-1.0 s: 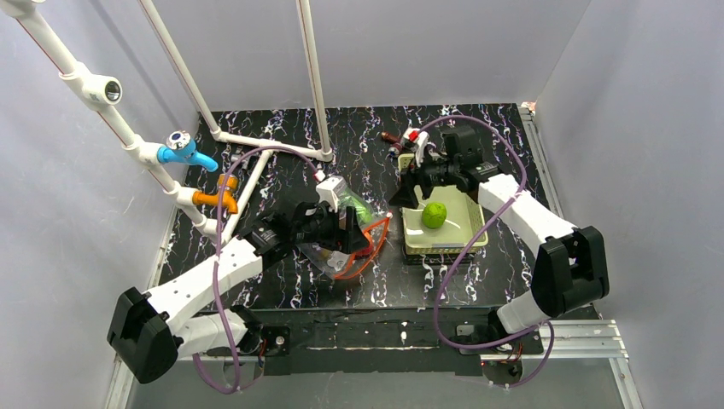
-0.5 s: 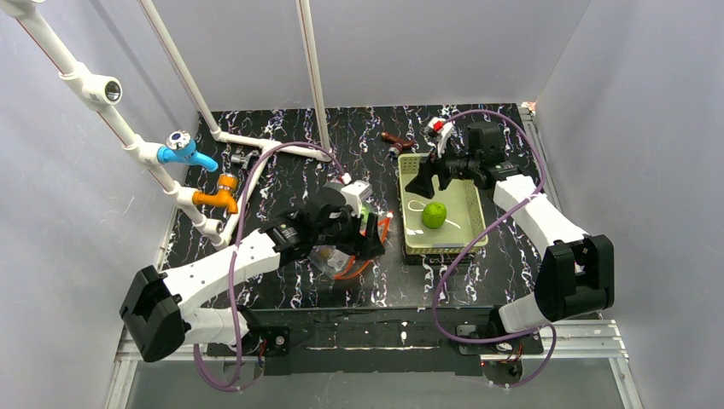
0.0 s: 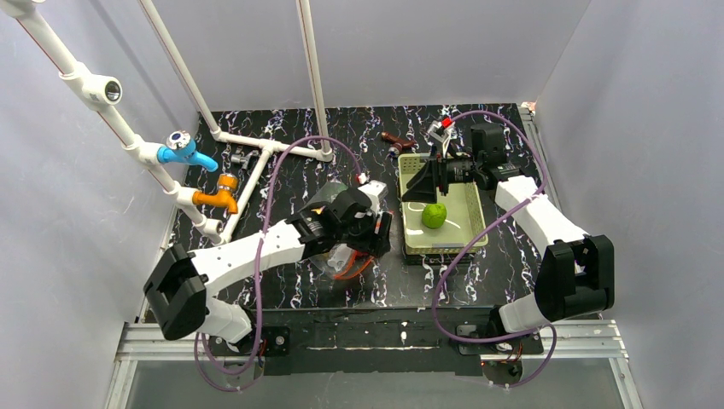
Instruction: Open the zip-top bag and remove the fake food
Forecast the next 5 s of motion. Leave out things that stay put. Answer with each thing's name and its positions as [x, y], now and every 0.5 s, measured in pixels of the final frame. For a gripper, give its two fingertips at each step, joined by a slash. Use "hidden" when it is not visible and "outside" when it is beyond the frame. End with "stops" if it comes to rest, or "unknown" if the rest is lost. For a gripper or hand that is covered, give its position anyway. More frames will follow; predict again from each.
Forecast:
red fake fruit: [362, 245] [362, 245] [362, 245] [361, 244] [363, 245] [369, 241] [376, 235] [409, 223] [425, 227] [440, 231] [450, 235]
green fake vegetable: hidden [343, 203] [342, 201] [342, 201] [342, 203] hidden hidden [359, 212] stops
robot's left gripper: [373, 238]/[390, 247] [363, 236]/[375, 240] [356, 237]/[375, 244] [354, 236]/[373, 241] [357, 239]/[372, 243] [361, 231]/[377, 236] [373, 223]/[388, 227] [406, 215]/[420, 219] [414, 220]/[428, 223] [407, 218]/[432, 224] [389, 213]/[415, 225]
robot's right gripper: [402, 197]/[407, 185] [404, 196]/[408, 185] [404, 196]/[408, 185] [405, 194]/[410, 184] [409, 193]/[413, 182] [411, 192]/[414, 181] [417, 188]/[420, 177] [430, 178]/[437, 170] [430, 177]/[437, 170] [435, 177]/[442, 170] [436, 177]/[444, 168]

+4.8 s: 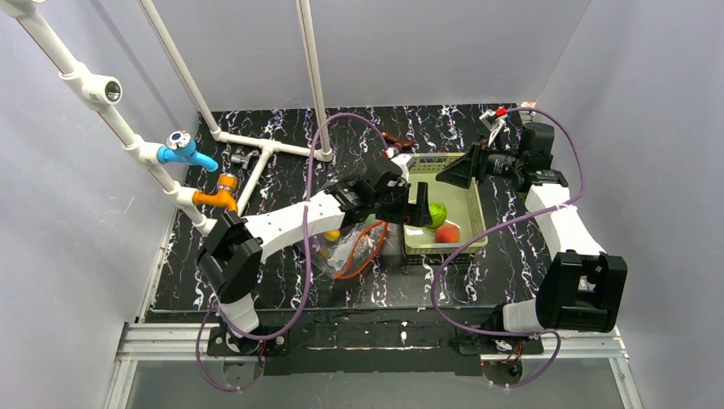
robot's left gripper: [407, 215]/[432, 222] [373, 215]/[400, 229] [341, 231]/[368, 246] [343, 240]/[352, 245] [352, 237]/[352, 237] [372, 226]/[372, 226] [353, 237]/[353, 237] [329, 248]/[336, 251] [330, 246]/[348, 250] [351, 262]/[369, 269] [353, 254]/[365, 257]
robot's right gripper: [436, 175]/[444, 168] [436, 177]/[444, 168] [426, 185]/[432, 178] [403, 212]/[407, 201] [396, 227]/[396, 211] [397, 229]/[397, 214] [399, 227]/[398, 209] [403, 213]/[408, 194] [403, 208]/[410, 192] [406, 193]/[418, 178] [413, 186]/[427, 173]

